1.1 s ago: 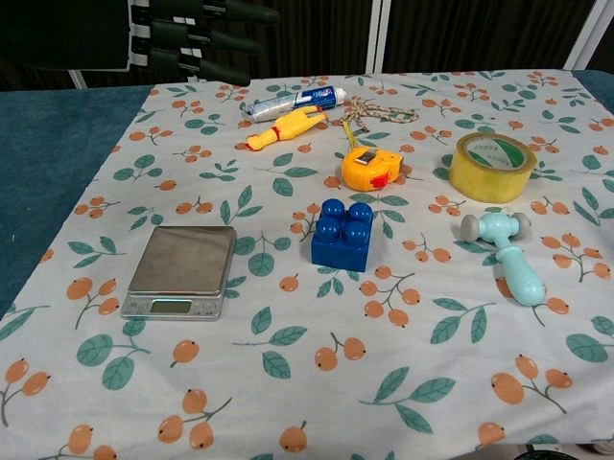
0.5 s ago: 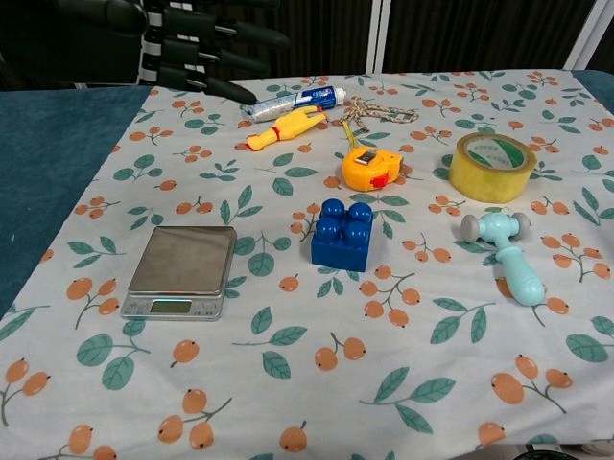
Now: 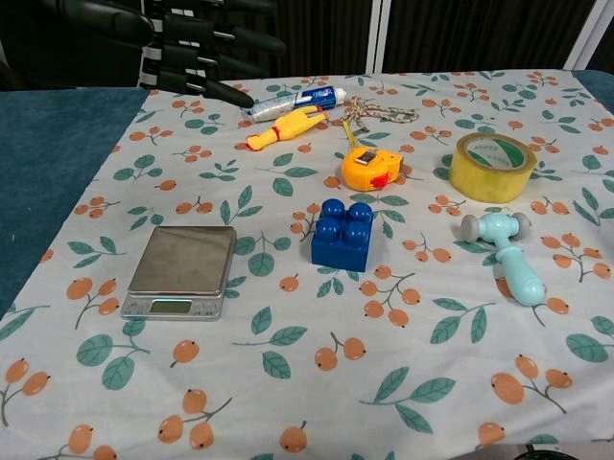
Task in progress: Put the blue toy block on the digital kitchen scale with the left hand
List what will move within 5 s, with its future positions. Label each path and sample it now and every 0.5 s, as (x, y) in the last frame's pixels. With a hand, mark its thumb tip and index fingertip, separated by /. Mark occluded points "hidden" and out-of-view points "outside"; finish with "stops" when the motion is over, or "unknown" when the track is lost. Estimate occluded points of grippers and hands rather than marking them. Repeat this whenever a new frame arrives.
black and silver robot hand: (151, 34)/(274, 7) (114, 97)/(241, 13) (0, 186)/(83, 105) (2, 341)/(79, 258) (38, 384)/(113, 302) (55, 386)/(127, 305) (60, 385)/(132, 305) (62, 384)/(132, 307) (63, 387)/(133, 310) (57, 358)/(124, 285) (116, 260)/(168, 147)

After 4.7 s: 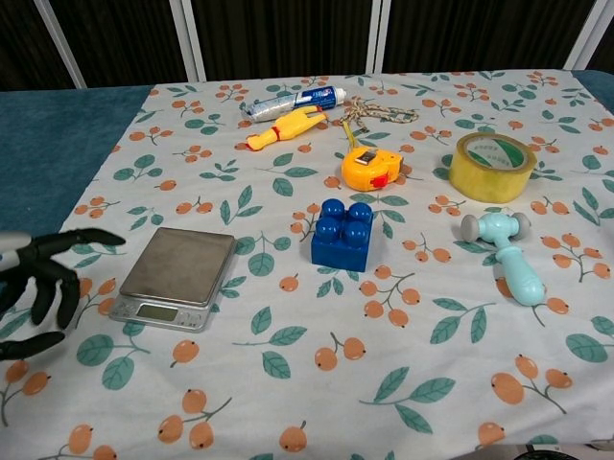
blue toy block: (342, 237) (342, 237) (342, 237) (342, 237) (342, 237) (342, 235) (332, 214) (272, 199) (191, 232) (174, 250) (176, 247)
black and silver robot hand: (62, 336)/(124, 241) (153, 210)/(197, 84) (238, 228)/(287, 124) (293, 248)/(346, 163) (303, 263)/(353, 193) (311, 260)/(351, 202) (305, 232)/(338, 182) (241, 218)/(280, 167) (155, 252)/(202, 199) (134, 265)/(192, 194) (84, 217)/(154, 103)

